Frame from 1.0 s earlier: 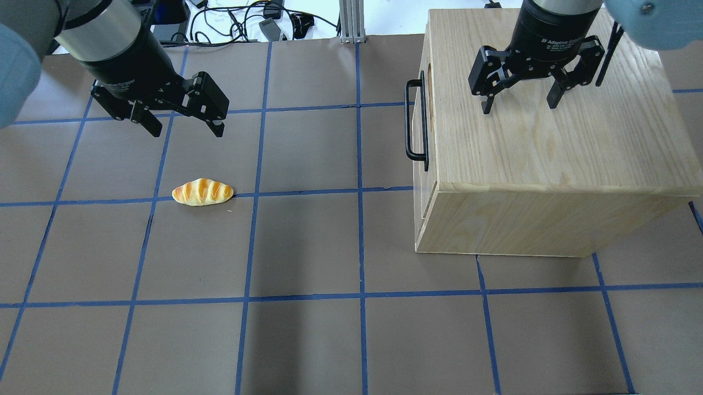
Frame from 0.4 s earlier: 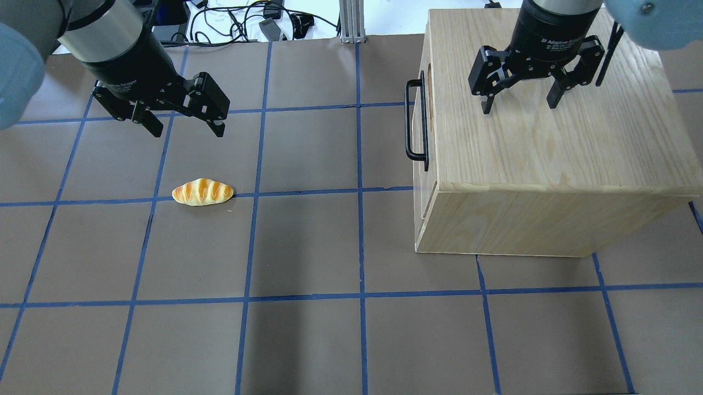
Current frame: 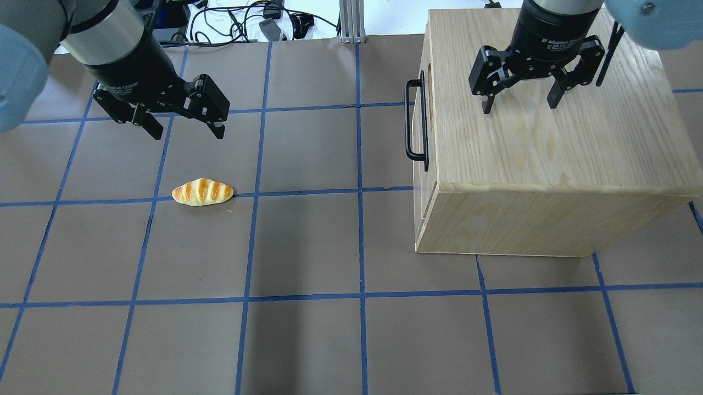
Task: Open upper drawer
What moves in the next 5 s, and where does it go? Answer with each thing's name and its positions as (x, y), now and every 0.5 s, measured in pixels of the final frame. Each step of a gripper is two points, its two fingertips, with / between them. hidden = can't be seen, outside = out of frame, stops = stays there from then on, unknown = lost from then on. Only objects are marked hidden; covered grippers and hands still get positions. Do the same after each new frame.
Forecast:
wooden upper drawer with black handle: (518, 119) (518, 119) (518, 119) (518, 119) (518, 119) (518, 119) (515, 119) (510, 119) (502, 119) (496, 119) (482, 119)
robot's left gripper: (163, 135)/(220, 134) (160, 137)/(218, 134) (193, 132)/(246, 121) (284, 119)/(329, 103) (348, 121)/(390, 100) (368, 134)/(410, 114) (367, 137)/(409, 118) (361, 134)/(403, 117) (353, 132)/(396, 117) (346, 130)/(389, 115) (337, 128)/(380, 114)

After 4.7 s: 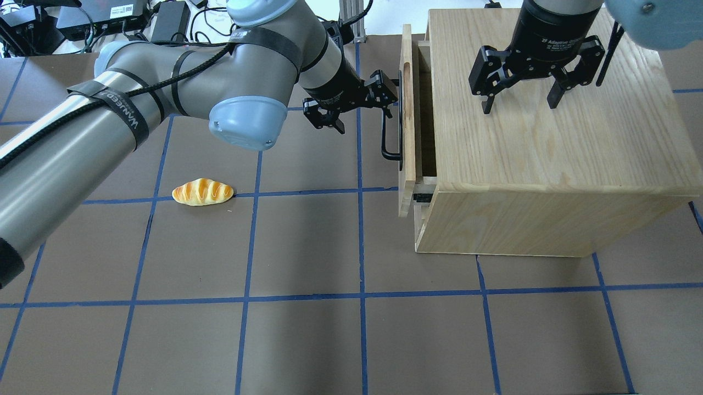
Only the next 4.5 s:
wooden upper drawer with black handle: (494, 119) (476, 119) (457, 119) (440, 119) (424, 119) (415, 119) stops
robot's left gripper: (343, 128)/(386, 115) (332, 128)/(374, 114) (313, 131)/(355, 118) (294, 130)/(335, 116) (277, 129)/(318, 115) (268, 128)/(309, 114) (231, 137)/(280, 125) (153, 135)/(211, 128) (142, 132)/(201, 126) (139, 125)/(198, 120)

